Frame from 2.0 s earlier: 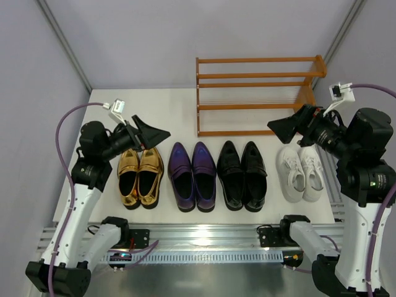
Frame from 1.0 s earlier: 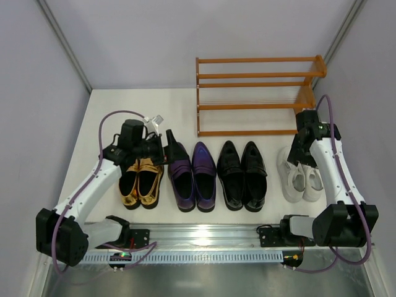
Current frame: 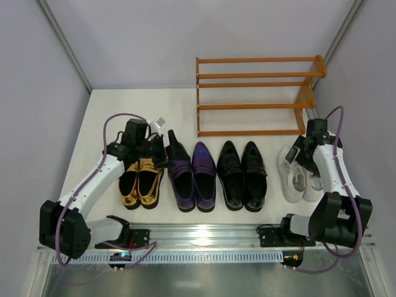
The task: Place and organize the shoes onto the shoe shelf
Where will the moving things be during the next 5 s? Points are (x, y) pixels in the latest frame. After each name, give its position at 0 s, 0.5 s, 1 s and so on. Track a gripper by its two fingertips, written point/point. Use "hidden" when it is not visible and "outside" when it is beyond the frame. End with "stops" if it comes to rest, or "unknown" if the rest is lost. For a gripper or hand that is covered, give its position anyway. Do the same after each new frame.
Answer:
white sneaker (left foot): (291, 174) (291, 174) (291, 174) (291, 174) (290, 172) (287, 169) (283, 157) (273, 146) (272, 142) (270, 140) (270, 139)
white sneaker (right foot): (312, 173) (312, 173) (312, 173) (312, 173) (310, 172) (308, 169) (303, 157) (292, 144) (291, 140) (289, 138) (289, 137)
robot's left gripper: (176, 165)/(190, 158) (171, 173)/(183, 172) (169, 183)/(180, 187) (170, 186)/(181, 191) (169, 186)/(181, 191) (169, 186)/(181, 190) (168, 182)/(182, 184) (168, 176)/(184, 177) (170, 173)/(185, 172) stops
robot's right gripper: (292, 164)/(313, 175) (290, 148)/(313, 155) (301, 166)/(325, 170) (295, 169)/(318, 173) (295, 175)/(303, 177) (295, 173)/(297, 173) (289, 162)/(292, 162) (279, 148)/(281, 148) (277, 143)/(280, 144) (269, 135)/(288, 136) (274, 139)/(294, 140)

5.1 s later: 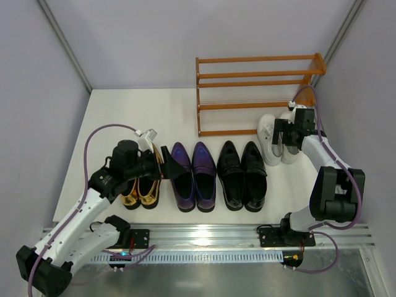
white sneaker (left foot): (270, 139) (270, 139) (270, 139) (270, 138) (269, 130) (269, 122) (271, 119) (272, 115) stops
white sneaker (right foot): (289, 137) (289, 137) (289, 137) (288, 137) (288, 129) (287, 121) (289, 118) (291, 114) stops
robot's right gripper: (275, 141)/(295, 142) (274, 144)/(294, 146) (278, 146)/(284, 147) (280, 146)/(281, 146) (282, 131)/(283, 131) (278, 129)/(279, 129) (281, 122)/(282, 122) (283, 121)/(283, 121) (275, 111)/(295, 111) (274, 114)/(296, 114) (249, 141)/(267, 138)

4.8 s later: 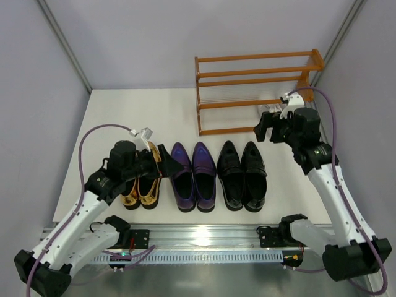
black loafer (left foot): (231, 176) (231, 176) (231, 176) (231, 176) (231, 176) (231, 175) (236, 173) (233, 159) (229, 150) (221, 127) (223, 118)
black loafer (right foot): (254, 177) (254, 177) (254, 177) (254, 177) (254, 177) (254, 177) (260, 175) (258, 158) (252, 149) (243, 126) (244, 118)
robot's left gripper: (167, 169)/(183, 167) (169, 164)/(184, 163) (167, 168)/(183, 166) (167, 172)/(182, 170) (167, 171)/(181, 170) (167, 171)/(181, 170) (167, 172)/(181, 170) (166, 172)/(180, 171) (163, 172)/(178, 171) (161, 173)/(176, 171) (158, 174)/(174, 173)
robot's right gripper: (256, 128)/(278, 126) (242, 166)/(259, 164) (235, 179)/(255, 180) (233, 179)/(252, 183) (243, 184)/(246, 184) (244, 187)/(245, 187) (251, 185)/(252, 185) (250, 168)/(251, 168) (246, 160)/(247, 160) (236, 136)/(237, 136) (236, 128)/(237, 128)

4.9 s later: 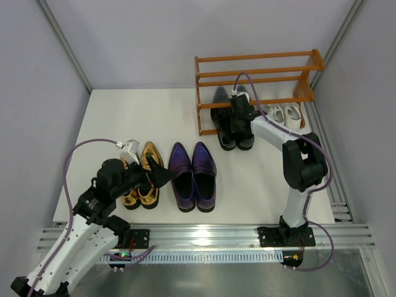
black loafer (left foot): (223, 119) (222, 113) (221, 110) stops
purple loafer (left foot): (182, 177) (182, 177) (182, 177) (182, 177) (182, 177) (182, 177) (181, 177) (191, 182) (215, 159) (241, 126) (266, 93)
purple loafer (right foot): (204, 177) (204, 177) (204, 177) (204, 177) (204, 177) (204, 177) (204, 177) (212, 177) (238, 155) (264, 126) (290, 97)
robot's right gripper: (236, 128)/(237, 128) (234, 122)/(235, 122) (234, 119)/(235, 119) (228, 113)/(242, 114) (213, 129)/(231, 126) (192, 179)/(209, 174) (187, 191)/(198, 188) (203, 190)/(204, 189) (246, 163)/(247, 163) (272, 137)/(273, 137) (280, 105)/(281, 105)

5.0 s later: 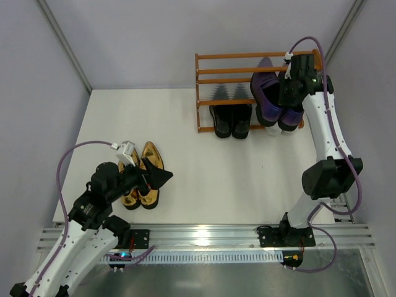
purple loafer (left foot): (267, 92) (268, 87) (270, 82) stops
purple loafer (right foot): (290, 96) (291, 90) (292, 84) (293, 81) stops
gold loafer (left foot): (129, 176) (129, 176) (129, 176) (129, 176) (129, 176) (129, 176) (129, 176) (129, 176) (129, 176) (131, 176) (166, 169)
gold loafer (right foot): (150, 175) (150, 175) (150, 175) (150, 175) (150, 175) (150, 175) (150, 175) (150, 175) (150, 175) (153, 174) (185, 162)
robot's left gripper: (157, 173)/(172, 173) (155, 173)/(169, 175) (153, 175)/(167, 177) (152, 176)/(166, 177) (152, 177)/(166, 178) (129, 173)/(149, 167) (130, 171)/(154, 167) (127, 174)/(149, 171) (138, 177)/(143, 177) (142, 181)/(142, 180) (177, 170)/(178, 169)
robot's right gripper: (281, 103)/(282, 103) (282, 97)/(284, 97) (285, 92)/(286, 92) (287, 88)/(288, 88) (283, 74)/(305, 75) (247, 105)/(273, 103) (227, 155)/(248, 149) (228, 166)/(248, 161) (228, 169)/(248, 164) (227, 171)/(247, 166) (229, 168)/(249, 162)

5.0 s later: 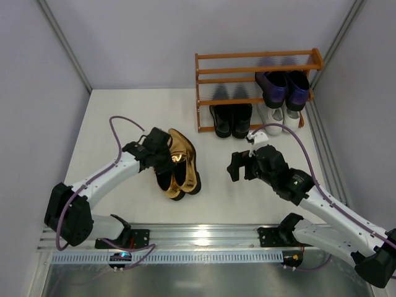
gold loafer (left foot): (165, 169) (180, 173) (181, 173) (181, 173) (181, 173) (181, 174) (181, 174) (178, 178) (178, 182) (183, 182) (185, 182)
gold loafer (right foot): (184, 161) (201, 168) (202, 168) (202, 168) (202, 168) (202, 168) (202, 168) (199, 170) (198, 172) (202, 171) (204, 171)
robot's left gripper: (174, 170)/(175, 169) (193, 174)/(194, 173) (186, 170)/(203, 160) (151, 163)/(169, 152) (131, 178)/(148, 167) (128, 181)/(145, 170) (127, 182)/(144, 170) (126, 183)/(142, 172) stops
robot's right gripper: (228, 168)/(249, 162) (231, 171)/(252, 164) (224, 168)/(244, 160) (196, 169)/(214, 161) (185, 173)/(204, 165) (184, 186)/(203, 178) (188, 188)/(207, 180) (192, 186)/(196, 184) (197, 185)/(197, 185) (199, 183)/(202, 181) (191, 186)/(202, 178)

